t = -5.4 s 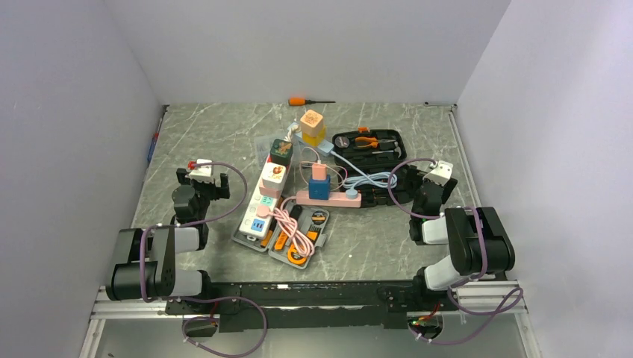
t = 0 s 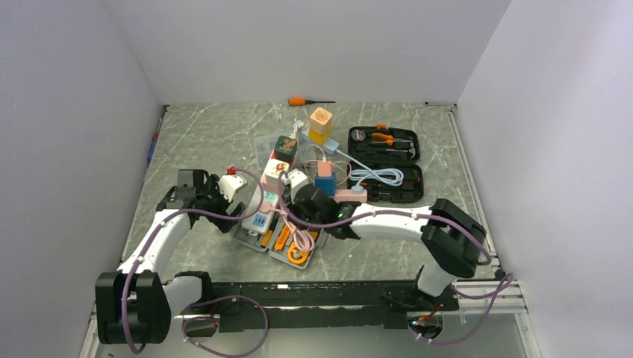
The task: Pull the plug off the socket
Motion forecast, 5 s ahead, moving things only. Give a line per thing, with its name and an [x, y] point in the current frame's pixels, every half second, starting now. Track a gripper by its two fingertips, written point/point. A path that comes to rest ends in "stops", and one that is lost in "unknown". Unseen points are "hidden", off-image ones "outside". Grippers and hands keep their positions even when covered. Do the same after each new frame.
grey tool case: [282, 233] [278, 233] [275, 233] [271, 233] [267, 233] [264, 233] [260, 232] [257, 232] [253, 232] [249, 232] [246, 232]
clear plastic organizer box: [277, 152] [274, 152] [272, 151] [269, 150] [267, 149] [264, 149] [261, 148] [259, 147] [256, 146] [254, 146] [251, 145]
robot's left gripper: [220, 201]/[238, 221] [229, 206]/[244, 228] [210, 199]/[226, 216] [144, 220]/[166, 234] [159, 195]/[182, 213] [236, 193]/[249, 214] [237, 210]/[247, 233] [209, 196]/[224, 218] [213, 152]/[232, 171] [244, 145]/[257, 167] [260, 145]/[268, 169]
robot's right gripper: [291, 215]/[293, 214] [299, 204]/[301, 202] [306, 207]/[309, 205] [307, 208]/[310, 206] [307, 213]/[310, 211] [309, 216]/[312, 214] [309, 216]/[312, 214] [309, 216]/[312, 214] [299, 217]/[320, 205] [285, 140]/[313, 136] [288, 157]/[315, 154]

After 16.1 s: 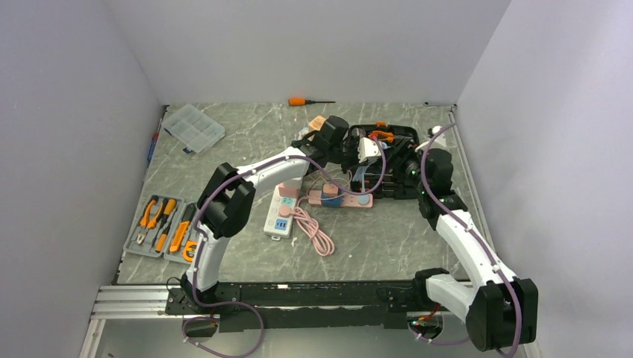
black tool case: [384, 162] [387, 161] [391, 161] [394, 160] [398, 159] [401, 158] [405, 157] [408, 156] [412, 156] [415, 155] [419, 154]
robot's left gripper: [367, 162]/[367, 163] [367, 163]/[367, 163] [365, 165]/[365, 165] [363, 166]/[363, 167] [363, 166]/[363, 167] [361, 167]/[361, 168] [358, 169]/[358, 170] stops
robot's right gripper: [377, 152]/[391, 158] [399, 157]/[402, 159] [402, 155]/[403, 156] [417, 159]/[419, 160] [417, 165]/[419, 167] [419, 164]/[420, 166] [444, 159]/[445, 161] [402, 150]/[407, 155] [368, 151]/[370, 153] [363, 160]/[365, 161] [372, 147]/[374, 149]

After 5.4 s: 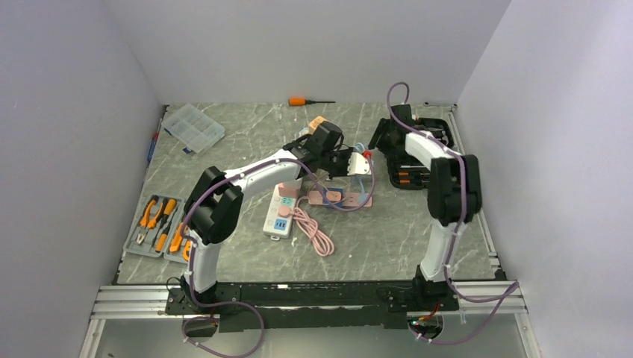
grey tool case: [165, 228] [167, 229] [168, 229] [170, 230] [171, 230] [173, 230] [175, 230] [178, 230] [179, 230] [177, 230] [172, 230]
black tool case: [421, 153] [420, 150] [418, 147] [416, 144] [415, 141] stops
coiled light blue cable: [362, 170] [364, 172] [367, 173] [369, 174] [372, 176] stops
robot's left gripper: [355, 170]/[355, 171] [356, 168]/[356, 172] [350, 162]/[349, 180] [310, 147]/[312, 170] [266, 165]/[271, 197] [242, 181]/[243, 214] [242, 181]/[239, 212] [245, 179]/[248, 212] [240, 173]/[254, 202] [239, 185]/[252, 214] [242, 198]/[251, 229]
robot's right gripper: [371, 148]/[386, 155] [410, 205]/[410, 206] [416, 190]/[417, 190] [420, 177]/[421, 177] [414, 160]/[424, 170] [377, 154]/[402, 166] [327, 200]/[356, 199] [301, 218]/[324, 206] [292, 221]/[312, 207] [293, 226]/[308, 215] [294, 222]/[302, 216]

